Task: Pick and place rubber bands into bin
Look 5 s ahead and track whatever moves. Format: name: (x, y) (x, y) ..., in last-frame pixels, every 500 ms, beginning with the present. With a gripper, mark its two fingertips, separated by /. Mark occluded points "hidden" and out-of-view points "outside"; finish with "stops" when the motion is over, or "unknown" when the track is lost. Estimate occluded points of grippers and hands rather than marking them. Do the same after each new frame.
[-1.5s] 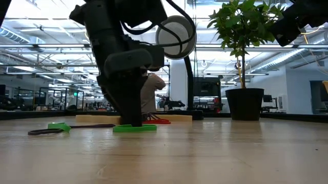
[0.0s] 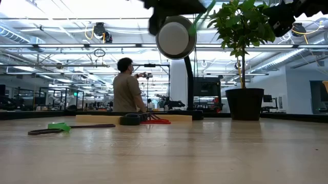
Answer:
green rubber band: (202, 16) (209, 15) (217, 14) (222, 15) (224, 18) (225, 21) (268, 40) hidden hidden hidden hidden
robot's left gripper: (205, 11)/(205, 11) (210, 10)/(210, 10) (214, 11)/(214, 11) (214, 11)/(214, 11) (214, 11)/(214, 11) (212, 14)/(215, 9) (208, 21)/(211, 16) (207, 23)/(210, 18) (207, 23)/(210, 18) (207, 23)/(210, 18) (203, 32)/(206, 27)
robot's right gripper: outside/(263, 11) outside/(251, 8) outside/(228, 12) outside/(218, 12) (220, 4)/(219, 7) (222, 8)/(222, 8) (264, 30)/(264, 30) outside outside outside outside

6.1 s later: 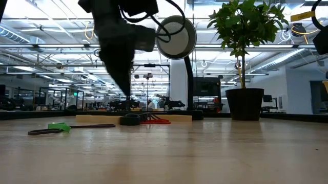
wide blue rubber band: hidden hidden hidden hidden hidden hidden hidden hidden (4, 51) (109, 44) (194, 38)
robot's left gripper: (129, 95)/(129, 94) (48, 98)/(44, 97) outside (1, 92)/outside outside outside outside outside outside (138, 32)/(138, 31) (194, 2)/(194, 1)

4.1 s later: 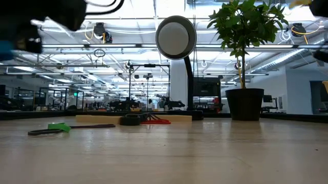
wide blue rubber band: (4, 51) (135, 43) (204, 37) (214, 37) (210, 37) (212, 37) (229, 33) (258, 24) (282, 16) hidden hidden
robot's left gripper: outside (155, 23)/(156, 23) (199, 5)/(200, 4) (208, 9)/(209, 8) (208, 9)/(209, 8) (208, 10)/(209, 8) (206, 12)/(210, 6) (201, 25)/(209, 8) (173, 43)/(181, 28) (175, 40)/(183, 25) (175, 40)/(183, 25)
robot's right gripper: outside outside outside outside/(222, 9) (213, 8)/(208, 22) (209, 16)/(208, 19) (211, 12)/(211, 12) outside outside outside outside

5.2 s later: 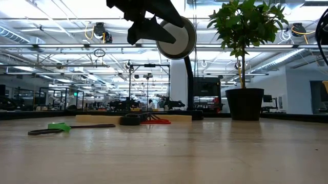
robot's left gripper: (175, 40)/(183, 25) (175, 41)/(184, 25) (175, 40)/(184, 25) (176, 37)/(182, 19) (56, 76)/(54, 69) outside outside outside outside outside (103, 45)/(103, 45)
robot's right gripper: outside outside outside outside (303, 19)/(290, 33) (277, 17)/(269, 28) (277, 20)/(268, 31) (277, 20)/(268, 31) (277, 21)/(268, 32) (282, 18)/(272, 31) (278, 2)/(268, 18)

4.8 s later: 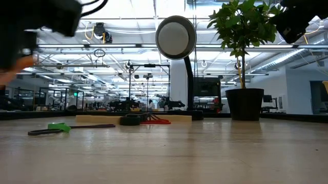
orange rubber band: (14, 70) (123, 42) (199, 20) (216, 12) (216, 10) (216, 8) (216, 8) (216, 7) hidden hidden hidden
robot's left gripper: (14, 72)/(14, 72) (162, 23)/(162, 23) (200, 14)/(200, 14) outside (206, 3)/(206, 2) (206, 5)/(207, 2) (205, 7)/outside (187, 23)/(191, 6) (179, 35)/(183, 20) (179, 40)/(184, 27) (178, 43)/(184, 30)
robot's right gripper: (281, 5)/(270, 20) (275, 7)/(265, 20) outside/(239, 11) outside/(212, 11) (212, 3)/(206, 16) (209, 10)/(209, 11) (209, 11)/(209, 11) (219, 10)/(219, 10) (327, 46)/(327, 46) outside outside

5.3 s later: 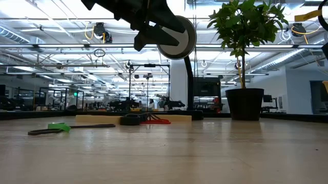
green rubber band: (59, 127) (59, 127) (59, 127) (59, 127) (59, 127) (59, 127) (59, 127) (59, 127) (56, 124) (100, 63) (156, 40)
robot's left gripper: (178, 43)/(184, 30) (178, 43)/(184, 30) (178, 43)/(184, 30) (168, 53)/(171, 42) (87, 88)/(79, 84) (75, 104)/(67, 104) (67, 127)/(58, 130) (63, 133)/(59, 134) (55, 120)/(54, 120) (103, 61)/(103, 61) (172, 20)/(172, 20)

